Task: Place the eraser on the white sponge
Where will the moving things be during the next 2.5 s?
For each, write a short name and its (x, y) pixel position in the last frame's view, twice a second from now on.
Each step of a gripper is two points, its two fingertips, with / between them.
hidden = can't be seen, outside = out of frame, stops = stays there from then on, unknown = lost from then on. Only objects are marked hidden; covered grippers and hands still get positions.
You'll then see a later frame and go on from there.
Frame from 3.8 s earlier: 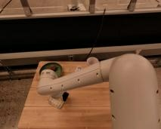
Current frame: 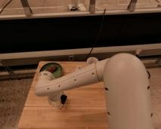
black eraser: (64, 99) (64, 98) (64, 98) (64, 99) (65, 99) (67, 100)
robot's right gripper: (62, 100)/(62, 101) (62, 100)/(62, 101) (63, 97)/(61, 103) (65, 92)/(59, 109) (65, 92)/(59, 109) (66, 91)/(60, 108)

